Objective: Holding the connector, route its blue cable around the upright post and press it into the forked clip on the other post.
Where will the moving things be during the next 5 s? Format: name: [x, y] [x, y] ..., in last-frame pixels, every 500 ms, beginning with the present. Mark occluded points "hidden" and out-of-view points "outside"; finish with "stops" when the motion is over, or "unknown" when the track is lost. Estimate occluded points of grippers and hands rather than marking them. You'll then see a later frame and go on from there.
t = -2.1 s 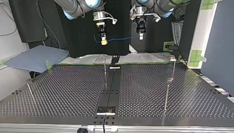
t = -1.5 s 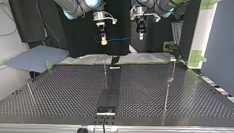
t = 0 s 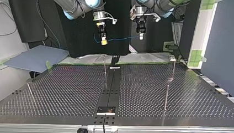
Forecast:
blue cable with connector: [116, 39] [116, 39] [116, 39] [116, 39] [116, 39] [116, 39] [115, 40] [115, 41] [115, 42] [117, 48] [119, 55]
robot's left gripper: [141, 38] [141, 38] [141, 38] [141, 38] [141, 38] [141, 38] [140, 39] [139, 37] [137, 37] [140, 42] [143, 53]
robot's right gripper: [105, 42] [105, 42] [105, 42] [105, 42] [105, 42] [105, 42] [105, 42] [106, 40] [105, 42] [106, 53] [107, 61]

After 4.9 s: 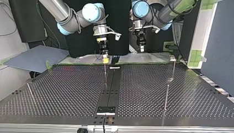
blue cable with connector: [118, 54] [121, 58] [127, 63] [133, 68] [141, 76] [149, 86] [149, 89] [147, 89] [144, 88] [142, 87] [139, 81]
robot's left gripper: [142, 51] [148, 59] [156, 67] [170, 75] [189, 84] [202, 92] [202, 100] [196, 102] [186, 101] [176, 99] [170, 94]
robot's right gripper: [107, 60] [108, 63] [111, 66] [114, 72] [113, 79] [112, 89] [116, 91] [117, 90] [119, 88] [120, 85] [119, 77]

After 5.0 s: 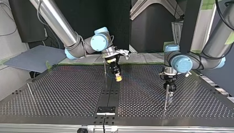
blue cable with connector: [139, 81] [137, 79] [136, 76] [135, 75] [133, 73] [132, 71] [130, 69] [128, 67] stops
robot's left gripper: [170, 94] [168, 90] [169, 90] [170, 90] [171, 91] [172, 91] stops
robot's right gripper: [119, 77] [117, 73] [114, 65] [110, 57] [104, 50] [101, 46] [97, 43] [95, 39] [95, 39] [94, 41] [92, 43]

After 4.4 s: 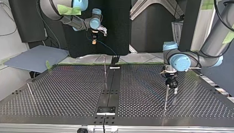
robot's left gripper: [172, 91] [173, 91] [171, 89] [166, 89] [167, 88] [167, 88] [166, 87] [166, 87] [167, 87] [168, 83] [164, 77]
robot's right gripper: [94, 41] [93, 42] [89, 44] [85, 45] [85, 49] stops

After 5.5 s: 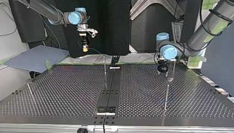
robot's left gripper: [163, 74] [160, 71] [158, 67] [158, 67] [156, 65] [154, 63] [149, 60] [143, 57] [142, 50] [141, 48] [144, 47]

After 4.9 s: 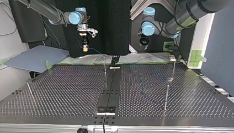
robot's left gripper: [143, 47] [148, 51] [153, 60] [162, 61] [166, 64] [172, 72] [179, 82] [168, 84] [171, 85] [171, 85] [171, 83]

